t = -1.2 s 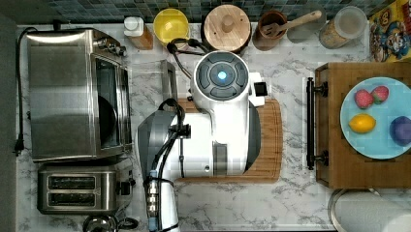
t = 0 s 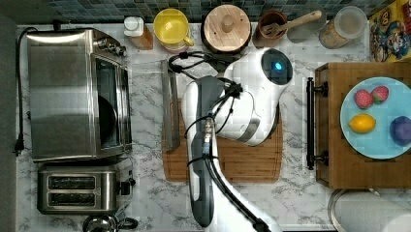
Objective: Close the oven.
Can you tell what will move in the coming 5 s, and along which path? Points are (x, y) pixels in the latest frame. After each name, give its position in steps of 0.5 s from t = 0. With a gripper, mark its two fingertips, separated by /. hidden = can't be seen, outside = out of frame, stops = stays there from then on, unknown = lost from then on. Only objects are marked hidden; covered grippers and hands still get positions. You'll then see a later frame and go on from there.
glass toaster oven door: (152, 106) (152, 106) (152, 106) (152, 106) (152, 106) (152, 106) (152, 106) (152, 106) (150, 105) (142, 105) (130, 104)
gripper: (206, 96)/(201, 95) (202, 95)/(197, 95) (199, 97)/(194, 97) (193, 105)/(189, 105) (189, 102)/(185, 101) (181, 104)/(177, 104) (179, 106)/(174, 106) (178, 106)/(174, 106) (176, 106)/(172, 105) (166, 100)/(161, 100) (153, 97)/(148, 98)

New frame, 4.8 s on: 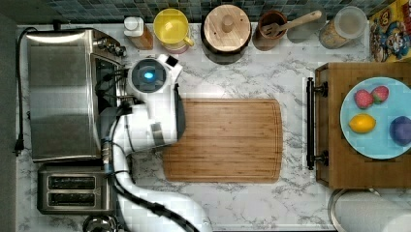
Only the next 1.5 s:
glass toaster oven door: (135, 104) (123, 105) (113, 105) (107, 106)
gripper: (160, 98)/(155, 99) (146, 94)/(140, 95) (128, 95)/(123, 97) (101, 106)/(95, 109)

